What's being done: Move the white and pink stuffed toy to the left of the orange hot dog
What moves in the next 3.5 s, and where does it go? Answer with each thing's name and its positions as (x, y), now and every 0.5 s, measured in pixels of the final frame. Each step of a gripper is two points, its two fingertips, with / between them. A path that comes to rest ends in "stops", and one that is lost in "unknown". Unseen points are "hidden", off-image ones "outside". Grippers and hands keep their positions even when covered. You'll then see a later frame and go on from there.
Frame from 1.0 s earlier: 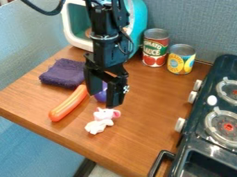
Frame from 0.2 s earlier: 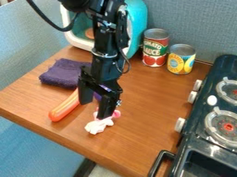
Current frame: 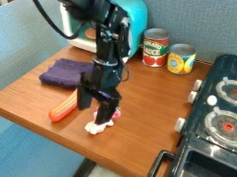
white and pink stuffed toy: (102, 120) (101, 120) (99, 120) (98, 97) (63, 67) (41, 69) (34, 85) (40, 93)
black robot gripper: (84, 109)/(100, 124) (84, 116)/(97, 127) (85, 122)/(94, 131) (83, 104)/(92, 111) (49, 72)/(60, 78) (27, 77)/(38, 81) (21, 92)/(31, 95) (29, 102)/(38, 103)

